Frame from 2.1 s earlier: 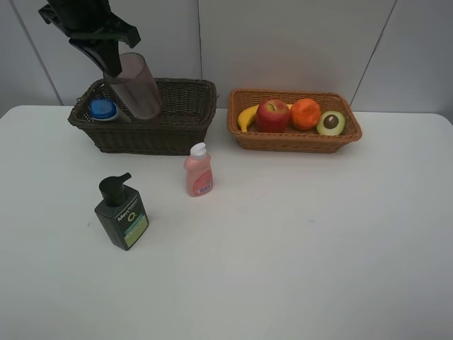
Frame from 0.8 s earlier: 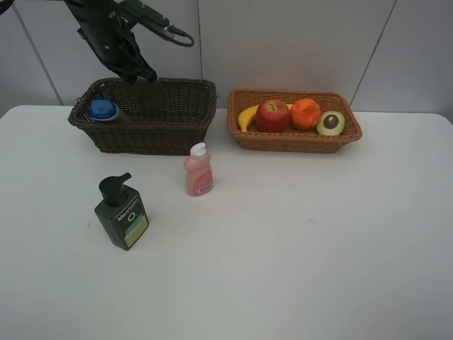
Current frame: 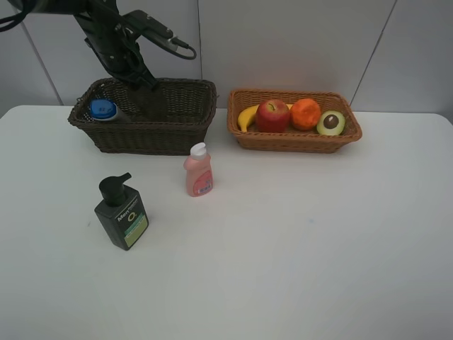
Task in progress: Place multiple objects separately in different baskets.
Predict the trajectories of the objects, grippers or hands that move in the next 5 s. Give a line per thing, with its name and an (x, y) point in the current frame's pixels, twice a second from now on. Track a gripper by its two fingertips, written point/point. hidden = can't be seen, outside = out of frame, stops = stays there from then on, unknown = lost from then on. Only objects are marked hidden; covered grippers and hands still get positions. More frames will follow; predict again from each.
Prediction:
black robot gripper: (133, 90)/(138, 89) (130, 89)/(141, 93) (124, 86)/(147, 101) (119, 74)/(144, 91) (136, 79)/(165, 96) (152, 85)/(185, 102) (169, 105)/(200, 126) (185, 135)/(212, 161) (184, 159)/(210, 186) (188, 165)/(207, 186) (191, 170)/(205, 186)

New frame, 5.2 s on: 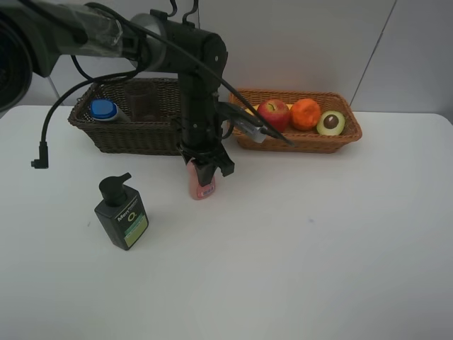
pink bottle with white cap: (201, 174) (201, 176) (206, 169) (215, 141) (202, 100) (171, 73) (158, 70) (164, 86) (164, 88) (164, 88) (185, 100)
black robot gripper: (193, 172)/(204, 186) (192, 174)/(203, 188) (198, 167)/(210, 181) (208, 136)/(222, 149) (196, 96)/(210, 108) (166, 72)/(178, 81) (155, 72)/(165, 80) (161, 89)/(170, 97) (161, 91)/(171, 98) (161, 91)/(171, 98) (154, 87)/(177, 104)

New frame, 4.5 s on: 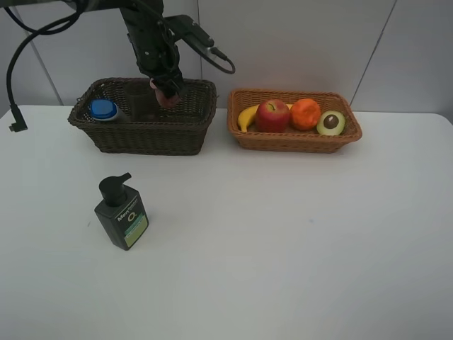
pink bottle with white cap: (164, 88) (186, 101) (190, 103) stops
black robot gripper: (161, 91)/(171, 98) (154, 87)/(177, 104) (152, 86)/(178, 106) (151, 85)/(177, 105) (144, 76)/(177, 95) (146, 58)/(184, 79) (107, 98)/(144, 121) (86, 142)/(128, 167) (85, 184)/(125, 208) (91, 197)/(128, 221) (98, 209)/(131, 232)

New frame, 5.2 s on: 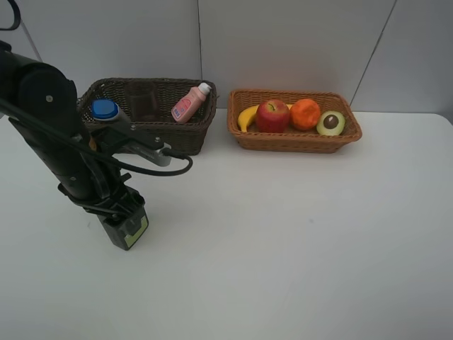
black pump bottle with green label: (122, 214) (120, 215) (119, 215) (124, 179) (131, 118) (147, 79) (155, 82) (163, 90) (167, 97) (169, 104) (164, 108)
black robot gripper: (101, 212)/(132, 235) (103, 212)/(130, 232) (106, 211)/(127, 229) (112, 177)/(132, 192) (120, 116)/(140, 127) (138, 77)/(156, 87) (148, 82)/(164, 92) (159, 92)/(174, 102) (160, 92)/(177, 103) (159, 92)/(177, 103) (153, 89)/(175, 105)

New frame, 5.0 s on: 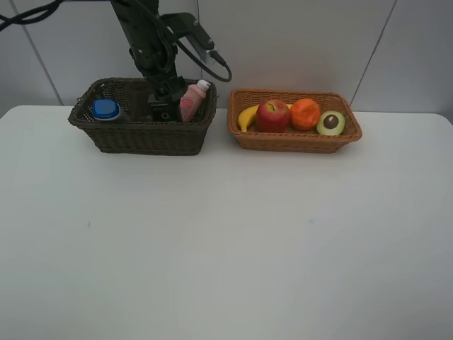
black robot gripper: (154, 89)/(176, 106) (145, 86)/(165, 101) (130, 79)/(149, 93) (67, 89)/(91, 104) (7, 118)/(38, 135) outside outside outside outside outside outside

